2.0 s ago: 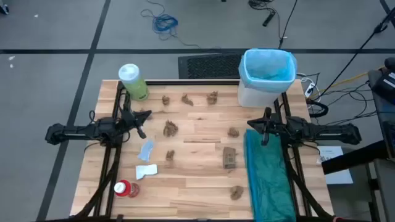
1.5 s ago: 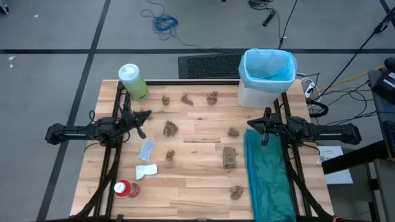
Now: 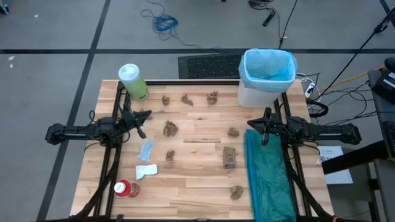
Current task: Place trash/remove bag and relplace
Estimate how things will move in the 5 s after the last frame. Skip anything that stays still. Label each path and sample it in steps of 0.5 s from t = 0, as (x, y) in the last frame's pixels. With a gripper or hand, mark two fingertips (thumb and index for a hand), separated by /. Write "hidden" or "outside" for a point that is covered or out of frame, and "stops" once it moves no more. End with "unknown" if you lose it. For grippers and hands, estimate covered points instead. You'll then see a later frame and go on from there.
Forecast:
small brown paper wad: (233, 132) (233, 132) (233, 132) (233, 132) (233, 132) (223, 131) (215, 110) (241, 87) hidden hidden hidden
robot's right gripper: (247, 122)/(247, 122) (245, 126)/(245, 126) (241, 132)/(241, 130) (236, 133)/(238, 127) (231, 135)/(233, 130) (221, 132)/(222, 132) (215, 111)/(215, 111) (246, 63)/(246, 63) (262, 64)/(263, 63) (254, 58)/(261, 52) (236, 114)/(237, 108)

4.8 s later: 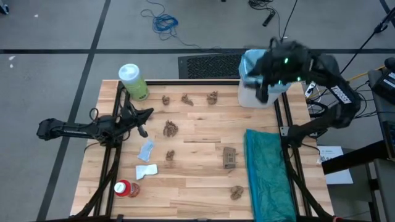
white bin with blue liner: (265, 78) (265, 78) (265, 78) (265, 78) (265, 78) (265, 78) (265, 78) (265, 78) (265, 78) (255, 84) (246, 89)
brown cardboard piece: (229, 157) (229, 157) (229, 157) (229, 157) (229, 158) (226, 158) (227, 132) hidden hidden hidden hidden
robot's left gripper: (155, 110)/(155, 110) (156, 111)/(156, 111) (156, 111)/(156, 111) (157, 112)/(157, 112) (157, 112)/(157, 112) (157, 112)/(157, 112) (157, 112)/(157, 112) (162, 108)/(162, 108) (167, 99)/(167, 99) (167, 97)/(167, 97) (172, 100)/(172, 100)
robot's right gripper: (242, 87)/(244, 79) (232, 145)/(233, 138) (231, 151)/(234, 142) (229, 151)/(232, 144) (228, 153)/(229, 148) (227, 150)/(227, 150) (220, 133)/(220, 133) (244, 70)/(244, 70) (265, 52)/(265, 52) (243, 84)/(243, 84) (239, 87)/(239, 87)

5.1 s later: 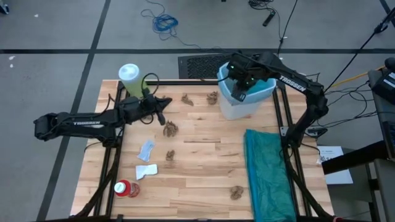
hand on the left: outside outside outside outside outside outside outside (183, 215)/(188, 200) (179, 210)/(185, 195) (166, 206)/(165, 189) (158, 204)/(154, 186)
robot's left gripper: (173, 100)/(173, 100) (195, 98)/(196, 102) (205, 95)/(206, 99) (207, 93)/(208, 97) (207, 95)/(208, 98) (207, 95)/(208, 97) (206, 92)/(206, 93) (205, 90)/(204, 94) (203, 89)/(203, 93) (190, 75)/(191, 76) (184, 67)/(184, 67)
robot's right gripper: (241, 85)/(241, 85) (247, 81)/(249, 78) (248, 81)/(250, 77) (248, 81)/(250, 77) (245, 82)/(248, 78) (246, 82)/(248, 78) (246, 82)/(248, 78) (244, 81)/(247, 77) (238, 82)/(240, 78) (232, 80)/(232, 80) (229, 66)/(229, 66)

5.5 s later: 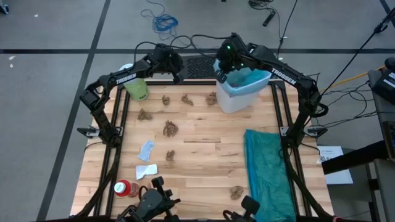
white bin with blue liner: (241, 83) (234, 85) (230, 86) (230, 87) (230, 86) stops
brown cardboard piece: (235, 87) (230, 90) stops
crumpled brown paper: (212, 99) (205, 100) (201, 101) (201, 101) (200, 96) (195, 88) (193, 79) (200, 76) (198, 71) (203, 62) (222, 60)
hand on the left: (154, 203)/(151, 185) outside outside (177, 220)/(180, 210) outside outside (156, 221)/(160, 212) (168, 220)/(172, 209) (167, 219)/(167, 207) (174, 221)/(175, 211) (198, 220)/(193, 209)
robot's left gripper: (183, 67)/(183, 67) (187, 82)/(187, 82) (193, 95)/(192, 99) (198, 97)/(197, 102) (196, 98)/(196, 99) (191, 90)/(191, 91) (187, 83)/(187, 83) (199, 76)/(199, 76) (198, 85)/(198, 85) (199, 65)/(199, 65) (221, 64)/(221, 65)
robot's right gripper: (218, 67)/(218, 67) (208, 75)/(208, 75) (209, 75)/(209, 75) (209, 75)/(209, 75) (208, 74)/(208, 74) (214, 72)/(215, 71) (221, 66)/(221, 66) (229, 61)/(229, 61) (237, 62)/(237, 62) (239, 59)/(239, 59) (237, 57)/(237, 57)

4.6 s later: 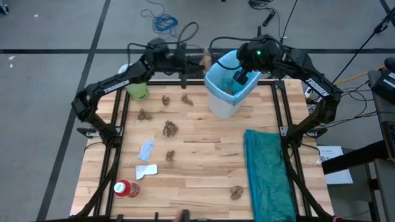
white bin with blue liner: (231, 84) (231, 84) (231, 84) (230, 85) (227, 87) (223, 91) (221, 95) (223, 97) (226, 96) (234, 94) (235, 94)
brown cardboard piece: (228, 93) (228, 93) (228, 93) (226, 94) (223, 96) (217, 100) (214, 103) (216, 106) (218, 105) (225, 101) (226, 101)
crumpled brown paper: (206, 60) (226, 60) (230, 93) (228, 94) (224, 96) (217, 99) (214, 103) (216, 105) (218, 104) (225, 100) (225, 100)
hand on the left: (177, 221)/(180, 213) (203, 220)/(196, 208) (176, 221)/(173, 212) (174, 221)/(172, 211) (171, 220)/(169, 210) (167, 219)/(165, 209) (167, 219)/(165, 208) (172, 218)/(170, 208) outside outside outside
robot's left gripper: (204, 66)/(204, 66) (222, 64)/(222, 67) (204, 55)/(205, 58) (195, 77)/(195, 77) (200, 79)/(200, 79) (199, 72)/(199, 72) (201, 80)/(201, 80) (195, 78)/(195, 78) (196, 102)/(196, 102) (199, 90)/(199, 90) (185, 93)/(186, 95)
robot's right gripper: (238, 58)/(238, 58) (237, 58)/(238, 57) (254, 53)/(256, 51) (264, 60)/(264, 60) (251, 79)/(251, 79) (258, 77)/(258, 77) (258, 73)/(258, 73) (258, 76)/(258, 76) (263, 75)/(263, 75) stops

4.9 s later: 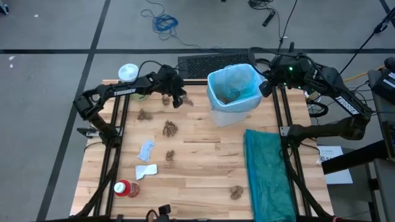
twisted brown paper scrap: (187, 100) (187, 100) (186, 97) (200, 96) (213, 94) (222, 96) (223, 101) stops
large brown paper wad: (170, 129) (170, 129) (170, 129) (170, 129) (170, 129) (170, 129) (170, 129) (170, 129) (170, 129) (175, 133) (185, 148)
robot's left gripper: (185, 93)/(186, 94) (186, 96)/(188, 100) (184, 96)/(184, 96) (192, 83)/(192, 83) (217, 77)/(217, 77) (219, 69)/(219, 74) (176, 75)/(176, 75) (166, 100)/(166, 100) (165, 116)/(165, 116) (172, 126)/(172, 126) (174, 139)/(174, 139)
robot's right gripper: (262, 74)/(262, 74) (259, 76)/(259, 76) (255, 80)/(255, 80) (249, 91)/(249, 91) (241, 92)/(241, 92) (241, 92)/(241, 92) (242, 94)/(242, 94) (236, 112)/(236, 112) (226, 136)/(226, 136) (226, 141)/(226, 141) (222, 142)/(222, 142)

